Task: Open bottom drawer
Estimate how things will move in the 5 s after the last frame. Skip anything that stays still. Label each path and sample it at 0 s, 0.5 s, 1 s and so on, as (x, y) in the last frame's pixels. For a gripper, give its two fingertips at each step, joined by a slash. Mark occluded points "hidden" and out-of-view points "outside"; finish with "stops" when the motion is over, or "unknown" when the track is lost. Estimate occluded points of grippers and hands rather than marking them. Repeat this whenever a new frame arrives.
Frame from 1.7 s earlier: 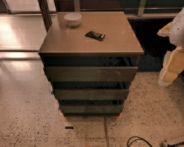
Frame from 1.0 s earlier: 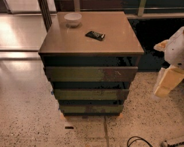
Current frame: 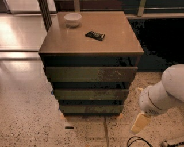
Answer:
robot gripper: (136, 89)/(133, 133) (134, 91)/(130, 135) (129, 95)/(125, 136) (124, 98)/(120, 136) (118, 102)/(115, 136) (118, 103)/(116, 136) (118, 103)/(116, 136) (118, 105)/(117, 136) (118, 108)/(117, 138) (117, 110)/(116, 139) (116, 112)/(115, 140)

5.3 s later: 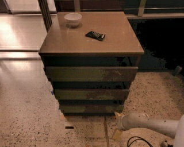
robot gripper: (115, 112)/(114, 139) (112, 110)/(112, 136) (111, 109)/(111, 134) (109, 106)/(111, 131) (107, 104)/(109, 127) (105, 103)/(107, 126) (104, 103)/(106, 125) (102, 103)/(105, 124) (100, 103)/(104, 122) (101, 105)/(107, 125) (102, 107)/(108, 127)

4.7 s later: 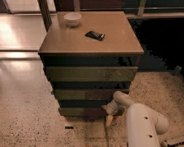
dark gray bottom drawer: (91, 110) (91, 112) (91, 113) (91, 113) (91, 114) (91, 115) (91, 117) stops
robot gripper: (101, 106)/(108, 126) (102, 108)/(109, 128) (102, 111)/(109, 131) (102, 111)/(109, 131) (102, 112)/(109, 132) (102, 114)/(109, 135) (102, 120)/(111, 141) (102, 119)/(110, 140) (101, 117)/(110, 138) (102, 118)/(110, 139) (103, 120)/(111, 141)

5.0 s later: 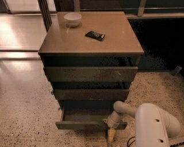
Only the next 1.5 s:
robot gripper: (103, 120)/(111, 141) (103, 121)/(111, 143) (103, 122)/(111, 144) (103, 125)/(112, 146)

